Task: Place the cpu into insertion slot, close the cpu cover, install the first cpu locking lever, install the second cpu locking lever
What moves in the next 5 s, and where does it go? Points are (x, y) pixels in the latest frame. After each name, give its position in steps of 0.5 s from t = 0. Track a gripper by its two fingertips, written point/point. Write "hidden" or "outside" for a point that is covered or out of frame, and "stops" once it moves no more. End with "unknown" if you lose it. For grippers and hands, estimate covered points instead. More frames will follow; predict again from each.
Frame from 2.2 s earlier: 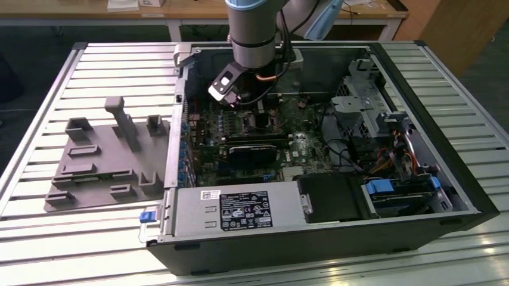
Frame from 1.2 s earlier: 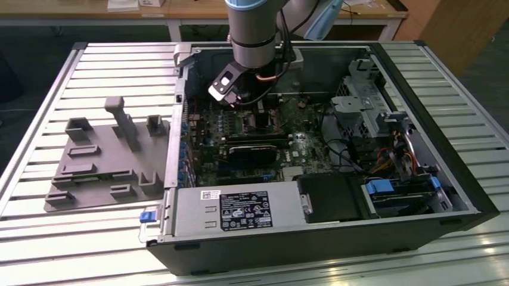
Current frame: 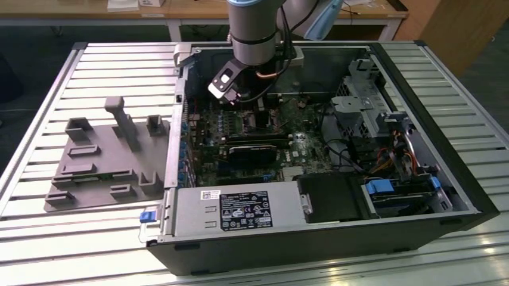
gripper: (260, 131)/(258, 115) (260, 129)/(258, 118) (260, 126)/(259, 121) (259, 124)/(259, 123) (259, 123)/(259, 123) (259, 122)/(259, 122) (260, 120)/(260, 120) (260, 116)/(260, 116) (260, 112)/(260, 112) stops

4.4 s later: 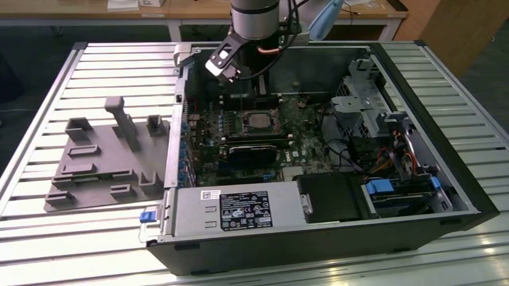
gripper: (261, 110)/(261, 110) (261, 110)/(261, 110) (261, 110)/(261, 110) (261, 110)/(261, 110) (261, 109)/(261, 108) (261, 107)/(261, 107) (261, 105)/(261, 105) (261, 105)/(261, 105) (263, 105)/(263, 105) (267, 105)/(267, 105) (272, 105)/(272, 105)

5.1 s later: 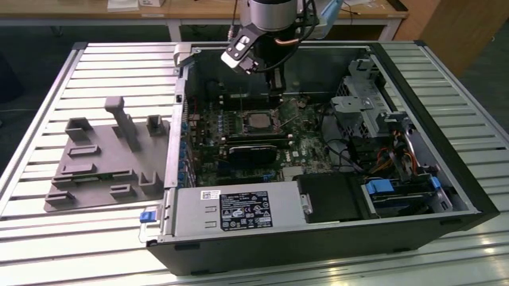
gripper: (273, 105)/(273, 105) (278, 105)/(278, 105) (282, 104)/(282, 104) (287, 104)/(287, 104) (293, 104)/(293, 104) (301, 104)/(301, 104) (303, 104)/(303, 104) (304, 107)/(304, 107) (304, 109)/(304, 109) (304, 109)/(304, 109) (300, 110)/(300, 110)

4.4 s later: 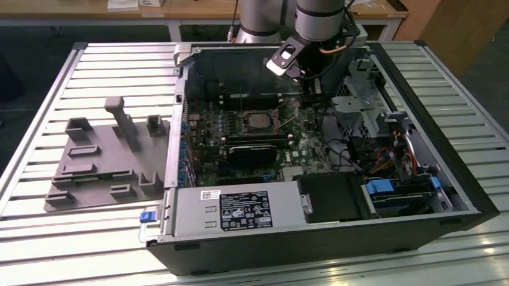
metal CPU socket cover: (287, 114) (285, 113) (284, 112) (282, 112) (280, 111) (278, 111) (275, 110) (264, 117) (260, 120) stops
gripper: (304, 109)/(304, 109) (301, 110)/(301, 110) (295, 110)/(295, 110) (292, 110)/(292, 110) (292, 110)/(292, 110) (288, 110)/(288, 110) (284, 111)/(284, 111) (280, 111)/(280, 111) (277, 111)/(277, 111) (275, 111)/(275, 111) (272, 112)/(272, 112)

